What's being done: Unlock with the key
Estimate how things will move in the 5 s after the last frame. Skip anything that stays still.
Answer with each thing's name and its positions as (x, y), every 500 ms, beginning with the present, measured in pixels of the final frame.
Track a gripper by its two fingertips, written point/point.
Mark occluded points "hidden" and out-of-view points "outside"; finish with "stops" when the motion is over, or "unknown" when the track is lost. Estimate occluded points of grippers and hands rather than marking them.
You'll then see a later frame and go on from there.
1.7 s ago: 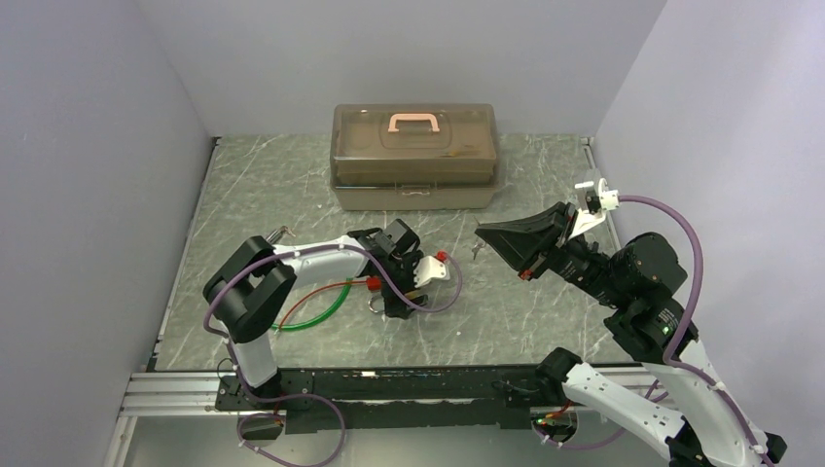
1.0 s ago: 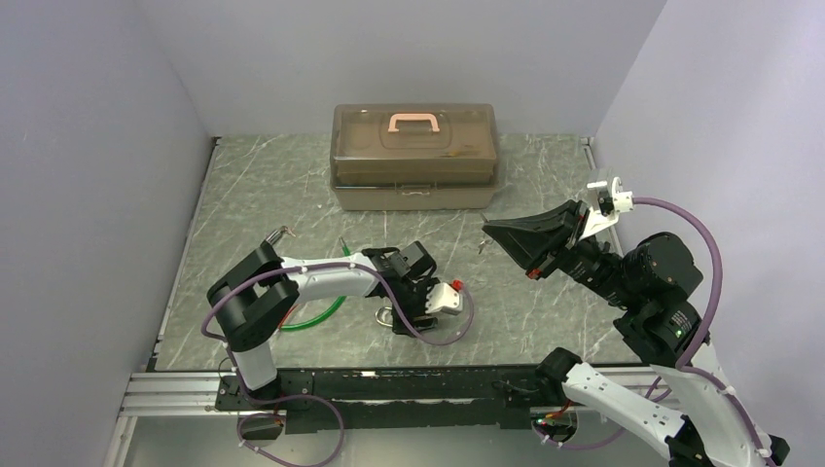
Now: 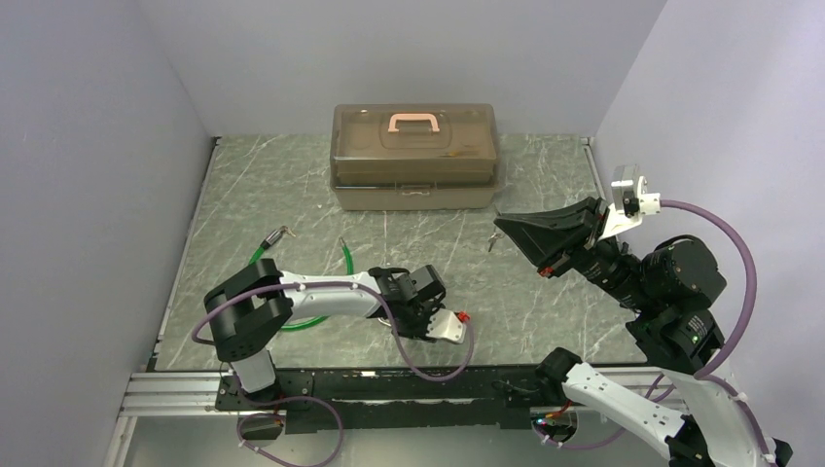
brass padlock: (400, 324) (369, 291) (339, 257) (324, 233) (326, 221) (327, 209) stops
small silver keys on ring: (494, 235) (465, 234) (437, 234) (409, 232) (389, 236) (370, 241) (370, 240) (370, 239) stops
robot's left gripper: (416, 322)/(412, 335) (396, 286)/(391, 307) (331, 244)/(332, 270) (335, 221)/(338, 246) (345, 208)/(346, 230) (339, 204)/(341, 225) stops
robot's right gripper: (495, 214)/(495, 213) (476, 192)/(476, 192) (438, 196)/(438, 196) (407, 224)/(407, 223) (383, 233)/(383, 233) (362, 237)/(362, 236) (366, 234)/(366, 233) (367, 232)/(367, 231) (365, 227)/(365, 227) stops

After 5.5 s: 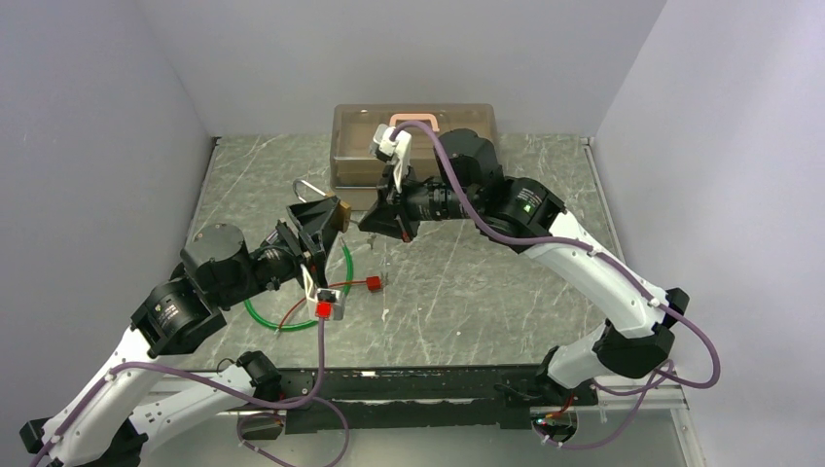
brass padlock: (327, 205) (325, 206) (323, 202) (322, 200) (321, 197) (318, 198) (318, 199) (323, 201) (332, 190) stops
small silver keys on ring: (363, 232) (362, 233) (358, 232) (354, 231) (352, 227) (348, 227) (347, 227) (351, 225) (361, 210) stops
robot's left gripper: (339, 203)/(340, 223) (339, 205)/(339, 225) (336, 202)/(335, 221) (337, 201)/(335, 219) (338, 196)/(336, 214) (334, 198)/(333, 216) (337, 201)/(335, 218) (340, 202)/(338, 220) (347, 190)/(349, 209) stops
robot's right gripper: (360, 224)/(360, 224) (358, 226)/(358, 226) (351, 227)/(351, 226) (349, 226)/(350, 226) (347, 220)/(347, 219) (342, 220)/(342, 220) (340, 219)/(340, 219) (339, 227)/(343, 220) (341, 227)/(357, 203) (351, 201)/(368, 183) (343, 205)/(351, 194)

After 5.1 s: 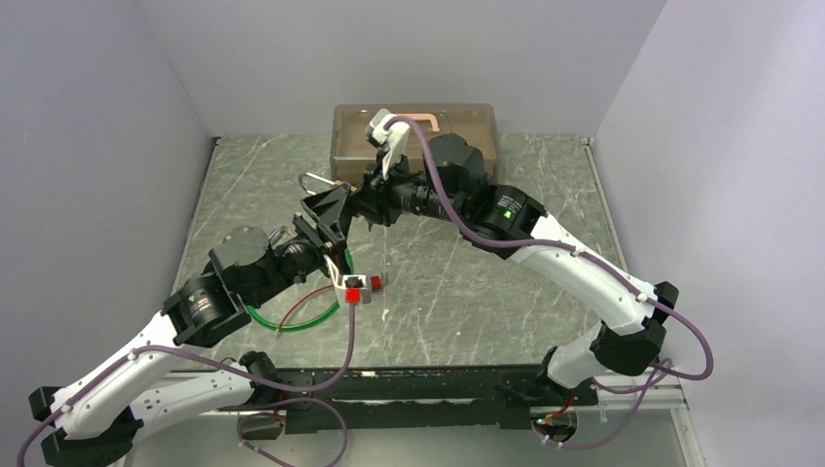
brass padlock: (335, 190) (359, 204) (364, 227) (363, 244) (358, 254) (356, 254) (351, 238) (353, 223) (353, 221) (352, 221) (359, 228)
small silver keys on ring: (366, 210) (389, 216) hidden hidden hidden hidden (384, 241) (388, 213) (387, 212) (384, 212) (389, 219)
robot's left gripper: (351, 191)/(353, 210) (345, 181)/(356, 230) (349, 212)/(351, 267) (356, 221)/(356, 265) (358, 247)/(356, 269) (353, 255)/(353, 256) (349, 248)/(349, 249) (358, 236)/(359, 237) (362, 233)/(362, 234) (362, 237)/(362, 238) (366, 246)/(366, 247)
robot's right gripper: (344, 200)/(347, 196) (369, 209)/(371, 204) (379, 236)/(380, 230) (373, 249)/(373, 242) (368, 260)/(367, 253) (364, 260)/(364, 245) (403, 214)/(403, 214) (394, 187)/(394, 187) (397, 176)/(397, 176) (374, 187)/(374, 187) (391, 173)/(408, 158)

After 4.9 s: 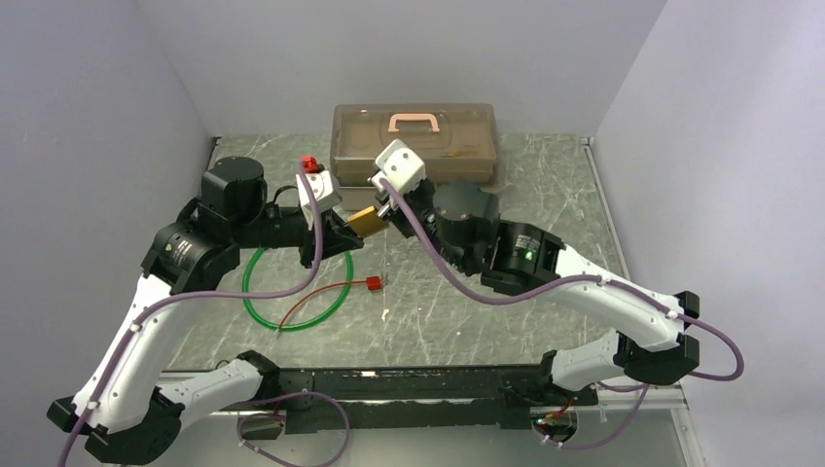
brass padlock: (358, 226) (361, 235) (360, 236) (361, 233) (361, 231) (357, 225) (350, 218) (351, 218) (362, 224) (371, 231) (377, 239)
robot's left gripper: (363, 242)/(363, 242) (367, 249)/(367, 250) (366, 250)/(366, 250) (366, 249)/(367, 249) (369, 246)/(369, 247) (363, 240)/(363, 240) (350, 226)/(351, 227) (344, 220)/(344, 221) (356, 230)/(356, 231) (360, 237)/(360, 238) (362, 238)/(362, 239)
robot's right gripper: (381, 186)/(385, 182) (430, 172)/(448, 148) (409, 218)/(408, 199) (404, 225)/(400, 210) (395, 219)/(395, 219) (389, 213)/(389, 213) (379, 206)/(379, 206) (378, 208)/(378, 207) (388, 191)/(392, 178) (397, 222)/(397, 197) (389, 243)/(387, 220)

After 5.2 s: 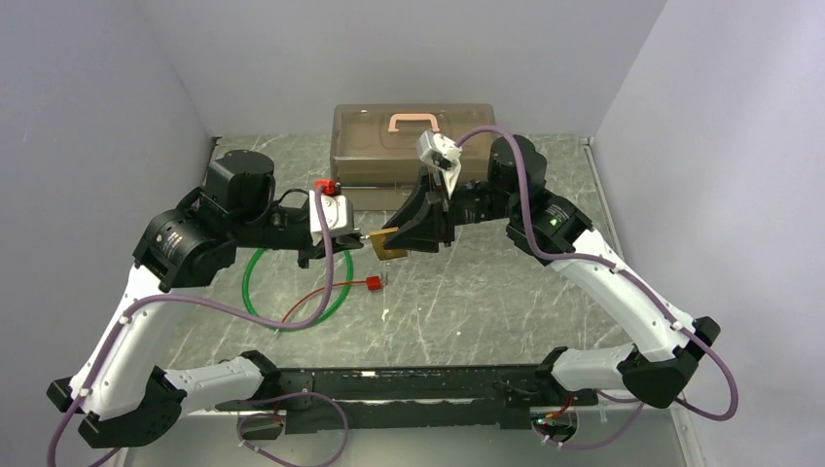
brass padlock: (379, 243) (394, 277) (410, 312) (414, 290) (418, 269) (419, 285) stops
small silver keys on ring: hidden hidden hidden hidden (440, 276) (441, 294) stops
robot's left gripper: (363, 241)/(363, 242) (374, 240)/(377, 262) (379, 242)/(386, 274) (350, 233)/(362, 262) (339, 234)/(353, 264) (332, 231)/(348, 260) (315, 234)/(336, 259) (254, 217)/(286, 229) (248, 236)/(282, 242) (249, 230)/(283, 235) (269, 228)/(303, 237)
robot's right gripper: (382, 245)/(381, 232) (384, 259)/(384, 254) (409, 300)/(410, 298) (415, 283)/(417, 281) (417, 260)/(420, 258) (423, 287)/(425, 285) (417, 289)/(433, 281) (475, 219)/(511, 223) (552, 231)/(584, 252) (540, 228)/(574, 242) (536, 226)/(571, 237)

